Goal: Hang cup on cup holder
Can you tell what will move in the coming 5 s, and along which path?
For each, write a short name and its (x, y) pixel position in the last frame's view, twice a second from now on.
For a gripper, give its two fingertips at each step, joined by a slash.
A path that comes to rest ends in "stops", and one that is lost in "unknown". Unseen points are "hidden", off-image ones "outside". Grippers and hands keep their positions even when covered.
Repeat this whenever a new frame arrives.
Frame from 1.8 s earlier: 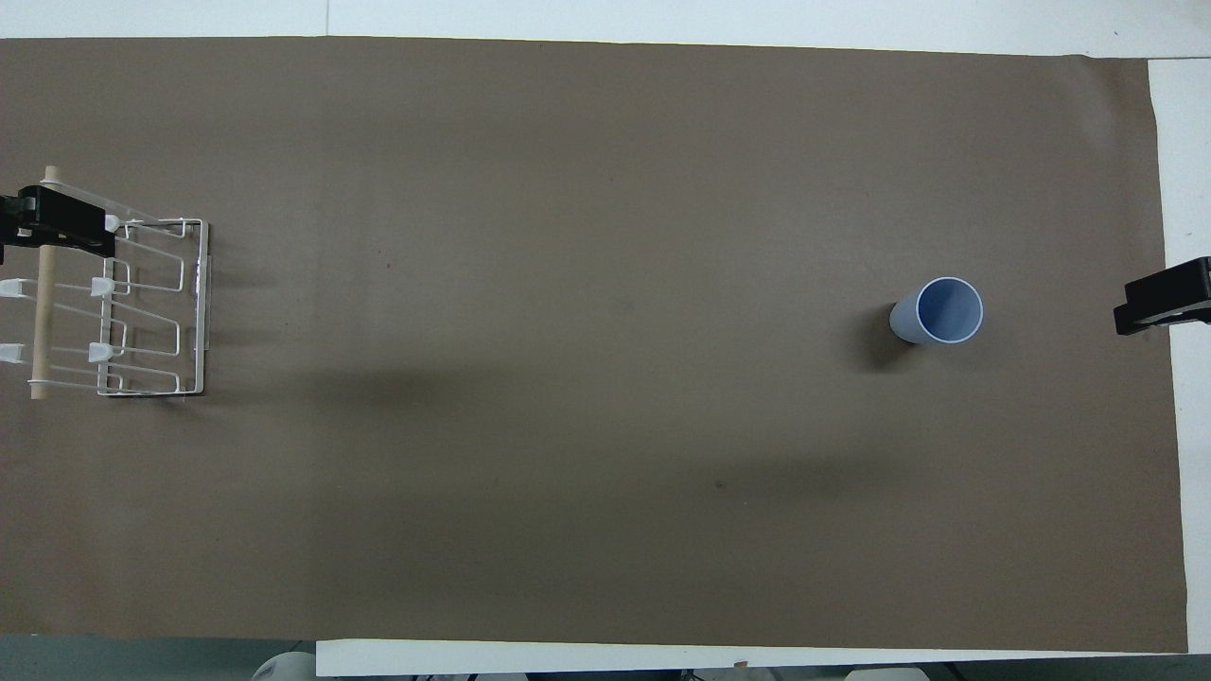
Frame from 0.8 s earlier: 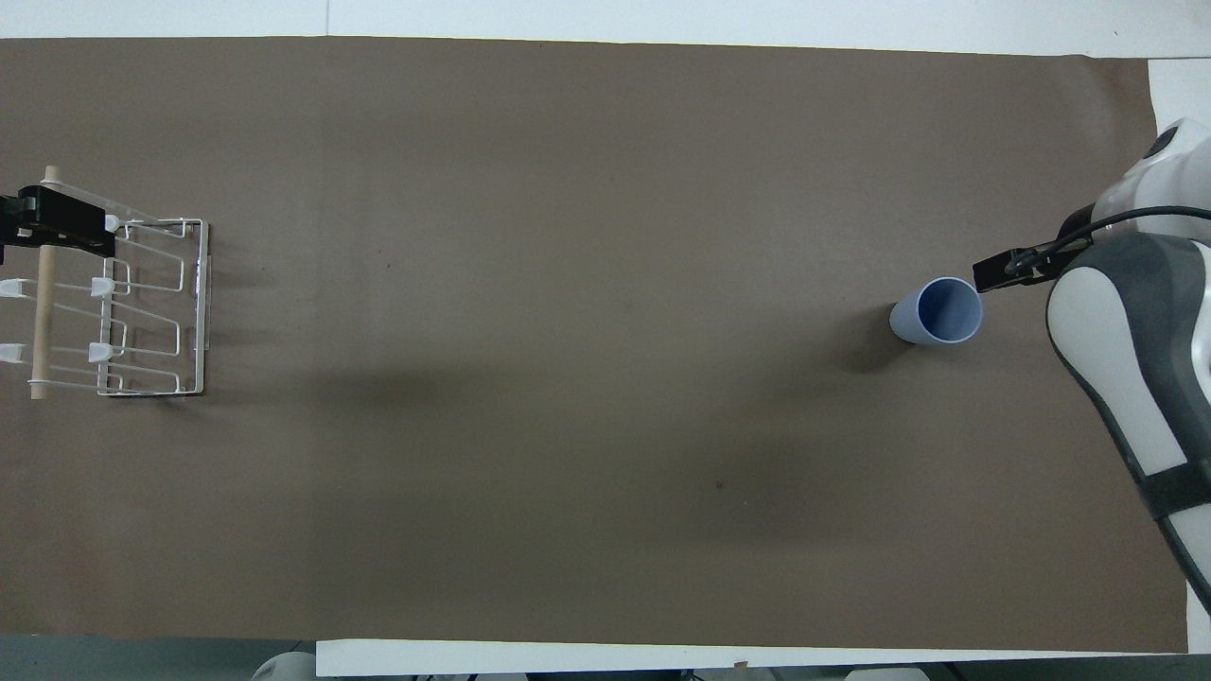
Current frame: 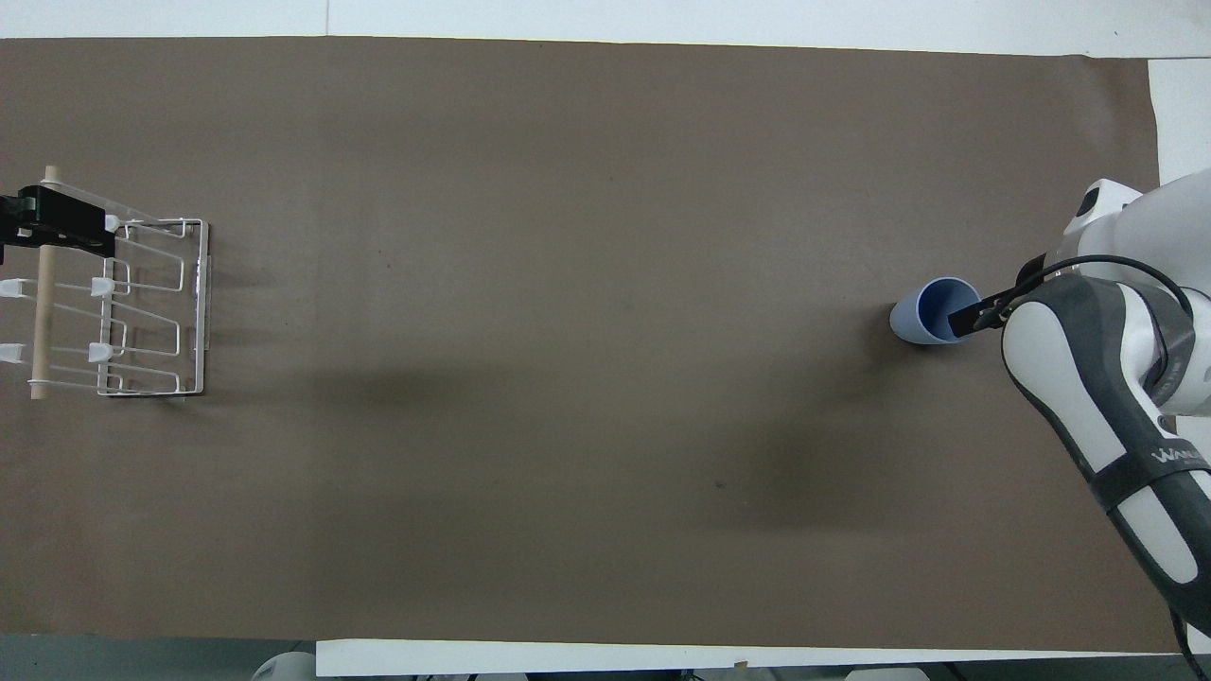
blue plastic cup: (939, 312) (939, 312) (903, 302) (723, 291) (520, 282) (449, 275) stops
robot's left gripper: (99, 244)/outside (99, 244)/outside (99, 244)/outside (99, 244)/outside (99, 244)/outside (100, 248)/outside (236, 198)/(167, 265) (333, 180)/(306, 278) (400, 229)/(378, 324) (416, 227)/(402, 323) (436, 236)/(428, 313)
robot's right gripper: (1009, 304)/(951, 323) (975, 298)/(953, 304) (948, 295)/(946, 296) (756, 285)/(754, 285) (552, 298)/(550, 297) (491, 299)/(489, 297) stops

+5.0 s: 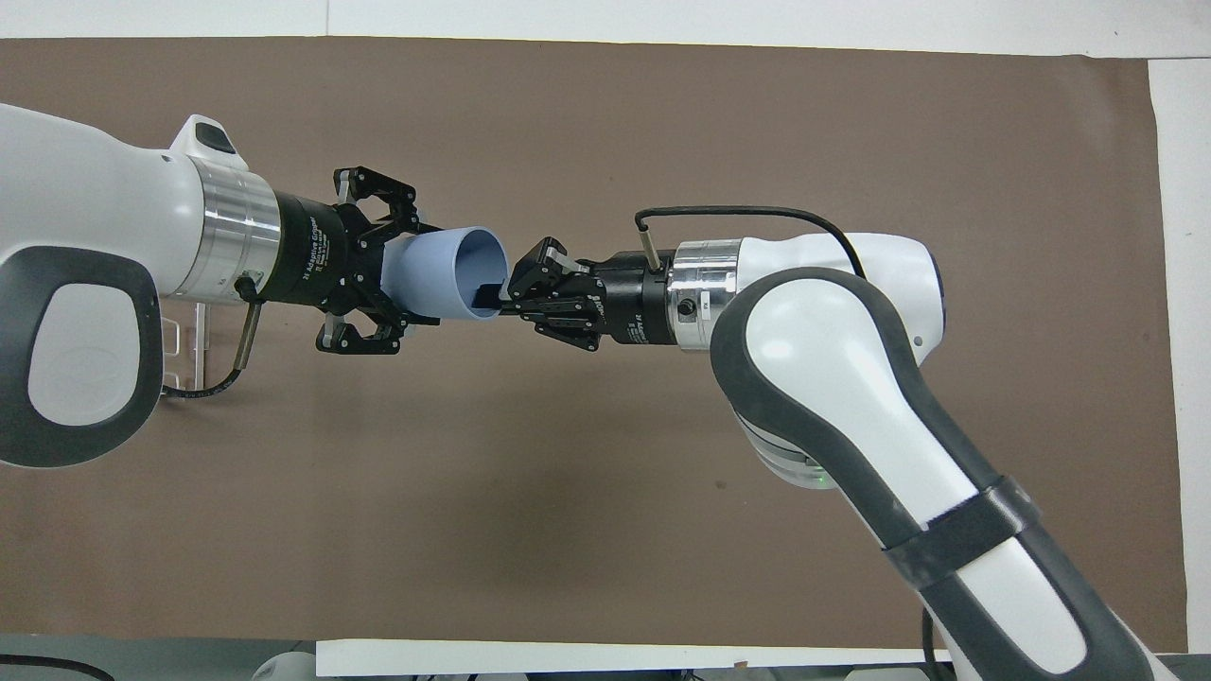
blue plastic cup: (443, 274) (443, 274) (426, 274) (332, 262) (185, 236) hidden (32, 140) (59, 166) (72, 183) (80, 187) hidden
robot's left gripper: (436, 235)/(427, 314) (437, 236)/(429, 312) (437, 238)/(429, 314) (340, 233)/(331, 304) (133, 181)/(110, 251) (21, 116)/outside (45, 116)/outside (67, 140)/(18, 190) (83, 158)/(37, 207) (85, 161)/(39, 209) (104, 154)/(46, 214)
robot's right gripper: (483, 301)/(481, 298) (484, 300)/(482, 297) (514, 293)/(494, 264) (701, 261)/(648, 223) (903, 236)/(832, 220) (1151, 268)/(1046, 261) outside/(1122, 286) outside/(1126, 298) outside/(1115, 302) stops

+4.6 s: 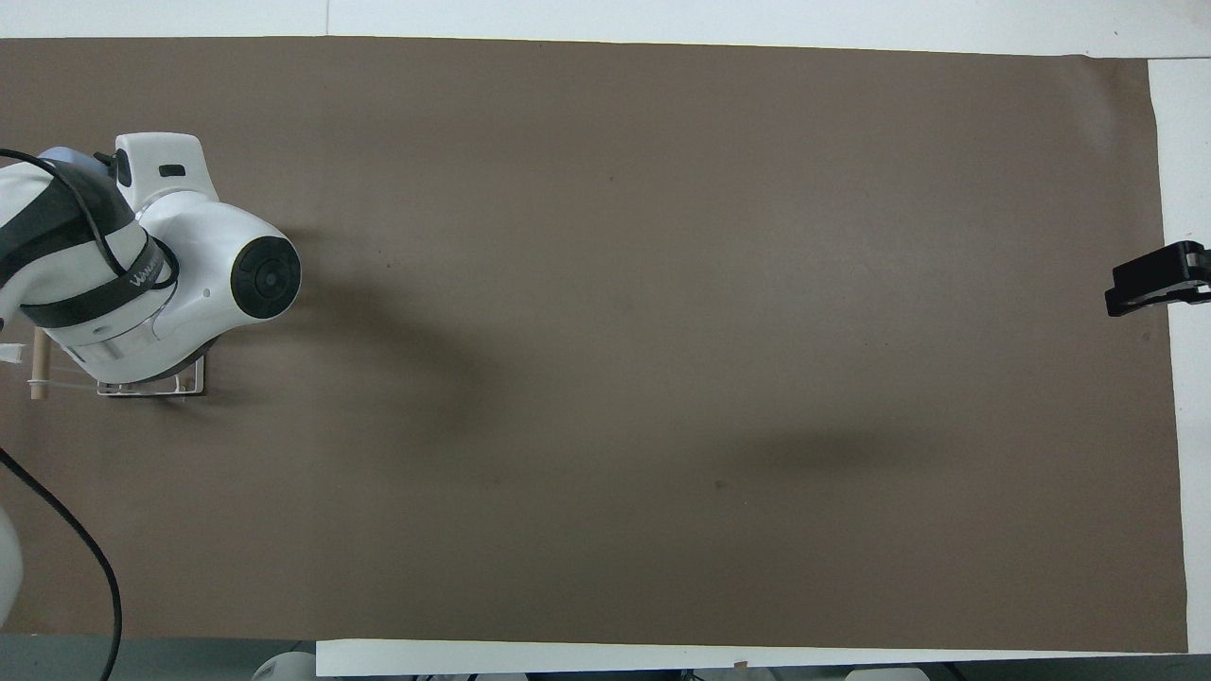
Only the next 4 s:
blue plastic cup: (81, 187) hidden hidden (149, 233) stops
robot's left gripper: (92, 160)/(46, 207) (104, 154)/(46, 214) (106, 140)/(53, 207) (119, 122)/(66, 194) (143, 206)/(59, 260) (135, 253)/(31, 268) (106, 255)/outside (95, 254)/outside (87, 261)/outside

